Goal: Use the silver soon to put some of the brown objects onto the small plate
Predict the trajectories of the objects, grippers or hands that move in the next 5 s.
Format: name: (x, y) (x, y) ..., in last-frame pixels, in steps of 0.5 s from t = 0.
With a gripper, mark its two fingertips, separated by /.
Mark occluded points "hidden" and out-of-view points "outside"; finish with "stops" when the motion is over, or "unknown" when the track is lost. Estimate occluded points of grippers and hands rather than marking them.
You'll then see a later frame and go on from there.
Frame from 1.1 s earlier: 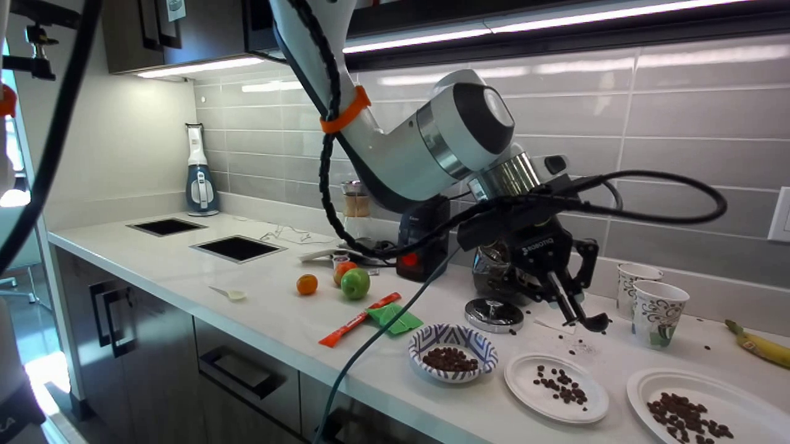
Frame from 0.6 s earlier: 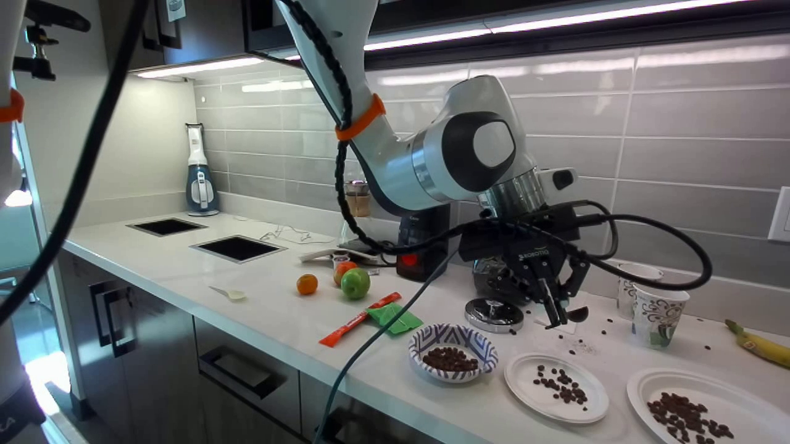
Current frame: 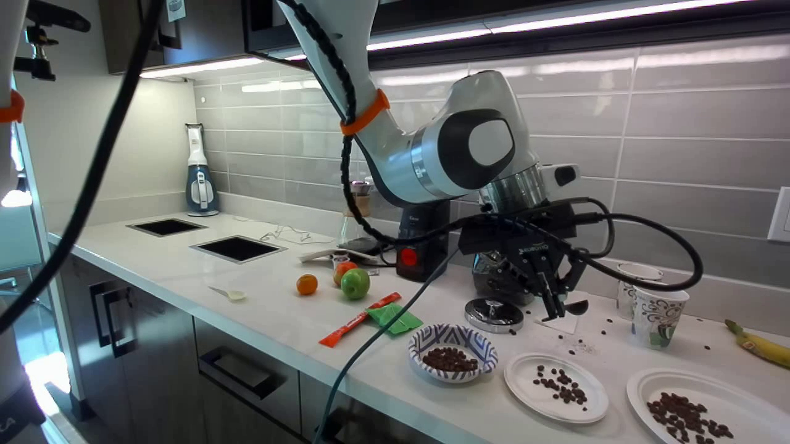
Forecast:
black measuring spoon: (567, 311) (567, 291) (575, 286) (577, 286) (573, 283) (570, 280) (568, 281) (568, 286) (567, 289) stops
gripper: (560, 314)/(554, 314) (561, 292)/(556, 292) (574, 288)/(569, 288) (579, 292)/(574, 292) (582, 292)/(577, 292) (575, 287)/(570, 287) (569, 285)/(565, 285) (570, 292)/(566, 292) (566, 296)/(561, 296) stops

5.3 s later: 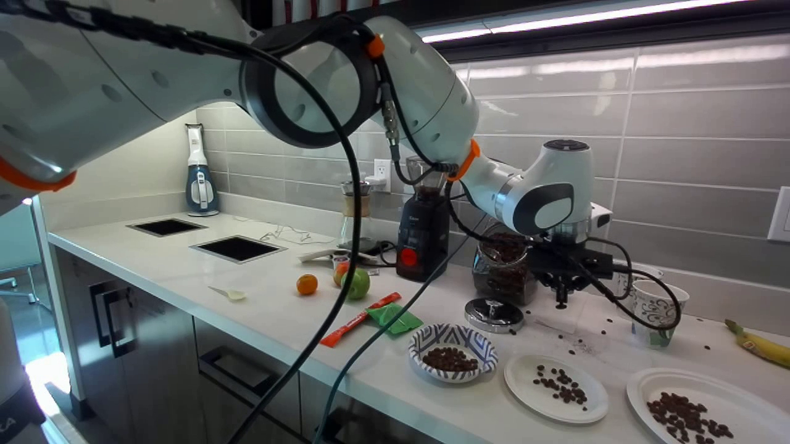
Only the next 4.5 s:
gripper: (564, 301)/(560, 300) (564, 303)/(560, 302) (565, 305)/(561, 304) (563, 307)/(559, 307) (567, 309)/(560, 308) (582, 309)/(551, 302) (596, 298)/(552, 290) (603, 284)/(559, 278) (604, 282)/(557, 276) (608, 292)/(558, 285)

